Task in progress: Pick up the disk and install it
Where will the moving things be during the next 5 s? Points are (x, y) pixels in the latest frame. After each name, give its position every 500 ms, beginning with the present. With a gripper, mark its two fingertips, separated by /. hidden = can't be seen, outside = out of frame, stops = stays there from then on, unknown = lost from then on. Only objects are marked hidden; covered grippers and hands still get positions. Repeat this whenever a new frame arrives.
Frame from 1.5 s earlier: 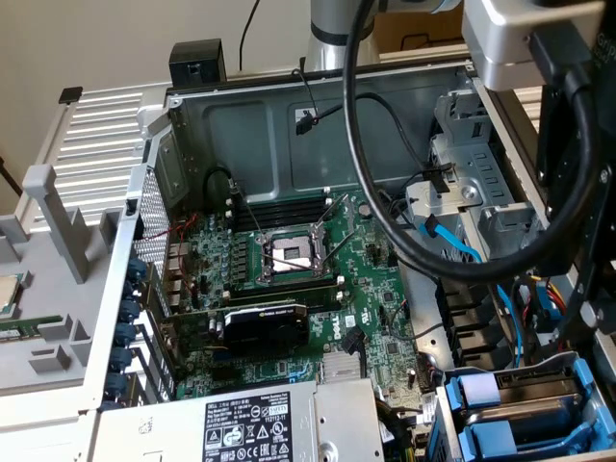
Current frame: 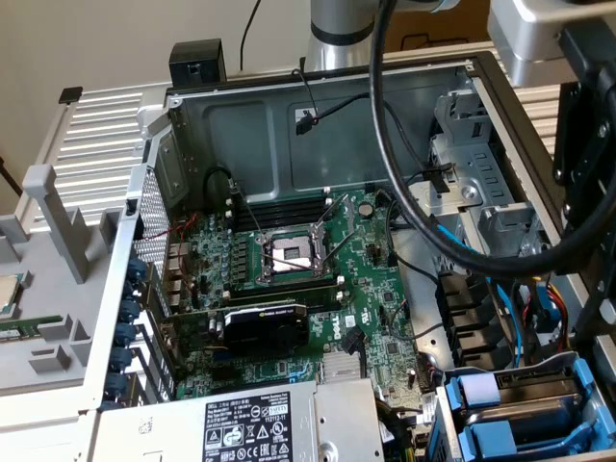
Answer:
black robot gripper: (575, 342)/(552, 275) (586, 334)/(562, 269) (598, 325)/(572, 262) (590, 323)/(566, 264) (582, 321)/(562, 265) (578, 321)/(558, 266) (572, 320)/(554, 266) (565, 319)/(549, 265) (557, 313)/(541, 261) (551, 310)/(533, 260) (546, 312)/(531, 264)

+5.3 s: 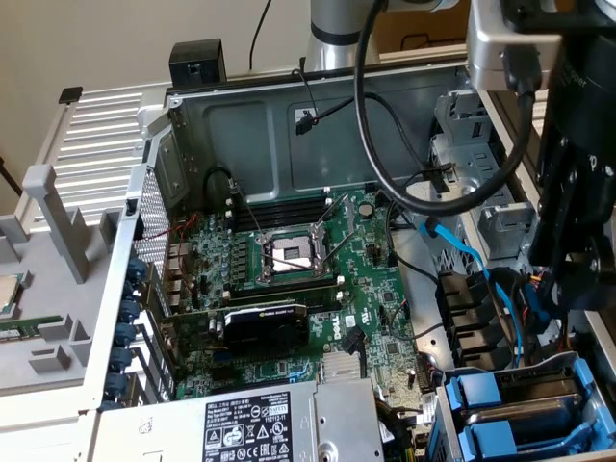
blue cable connector: (535, 303) (531, 304) (527, 306) (523, 307) (528, 305) (531, 304) (530, 304) (529, 304) (528, 304) stops
black robot gripper: (543, 314)/(529, 267) (540, 317)/(528, 269) (537, 320)/(527, 270) (534, 322)/(526, 272) (541, 321)/(531, 273) (546, 321)/(534, 275) (547, 322)/(535, 278) (547, 323)/(536, 285) (546, 324)/(537, 291) (545, 324)/(536, 296) (544, 325)/(535, 300)

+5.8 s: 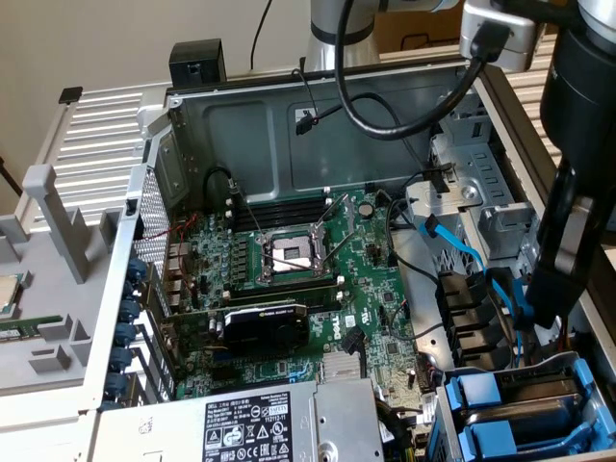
black drive cable connector: (549, 346) (549, 346) (549, 346) (549, 346) (550, 346) (552, 346) (554, 347) (555, 349) (553, 353) (551, 358) (549, 363)
blue cable connector: (521, 301) (521, 300) (521, 299) (521, 298) (518, 296) (512, 292) (507, 290) (503, 290) stops
black robot gripper: (542, 326)/(534, 307) (542, 325)/(535, 307) (542, 323)/(535, 306) (542, 321)/(535, 306) (539, 319)/(532, 304) (534, 316)/(527, 302) (529, 314)/(523, 300) (524, 313)/(520, 299) stops

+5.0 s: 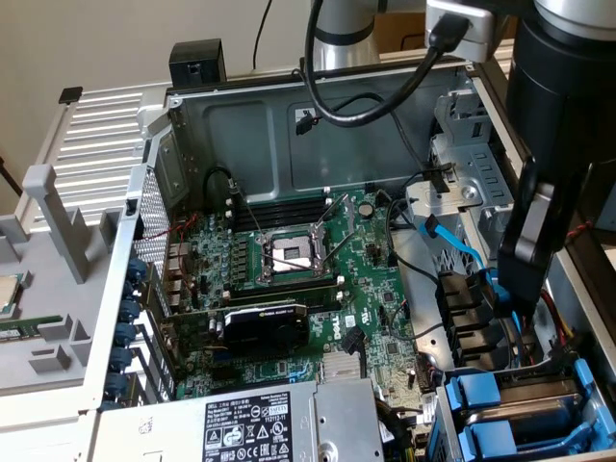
black robot gripper: (521, 315)/(518, 300) (521, 315)/(519, 301) (521, 315)/(519, 301) (521, 315)/(520, 302) (521, 316)/(520, 302) (521, 316)/(520, 302) (520, 319)/(522, 301) (517, 326)/(527, 297) (517, 329)/(527, 297) (519, 331)/(531, 298) (521, 326)/(534, 294)

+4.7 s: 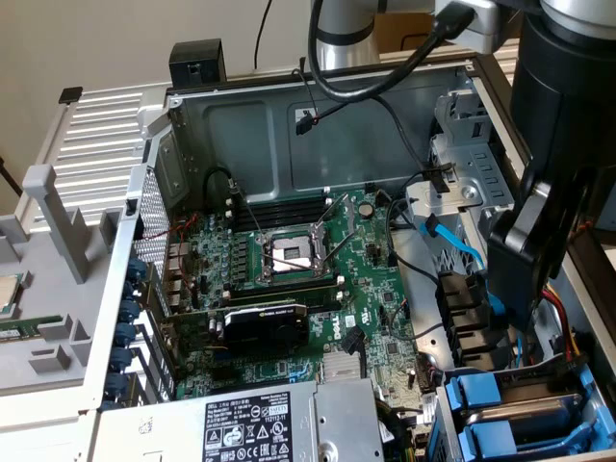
blue cable connector: (497, 303) (499, 299) (498, 295) (499, 297) (501, 302) (503, 307) (509, 309) (517, 308) (527, 303) stops
black robot gripper: (520, 331)/(532, 298) (522, 322)/(535, 291) (522, 318)/(536, 286) (522, 316)/(539, 285) (524, 318)/(541, 287) (525, 322)/(544, 291) (531, 313)/(551, 282) (543, 308)/(563, 276) (561, 314)/(581, 279) (566, 317)/(581, 278) (568, 320)/(577, 277)

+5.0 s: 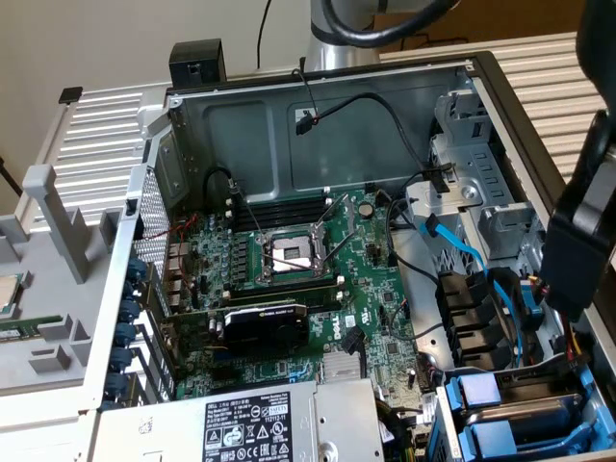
black robot gripper: (568, 320)/(577, 277) (566, 322)/(569, 275) (563, 324)/(561, 273) (561, 326)/(553, 271) (563, 332)/(557, 266) (565, 338)/(560, 261) (565, 346)/(560, 260) (564, 350)/(557, 261) (562, 352)/(552, 262) (559, 352)/(547, 263) (557, 351)/(542, 264)

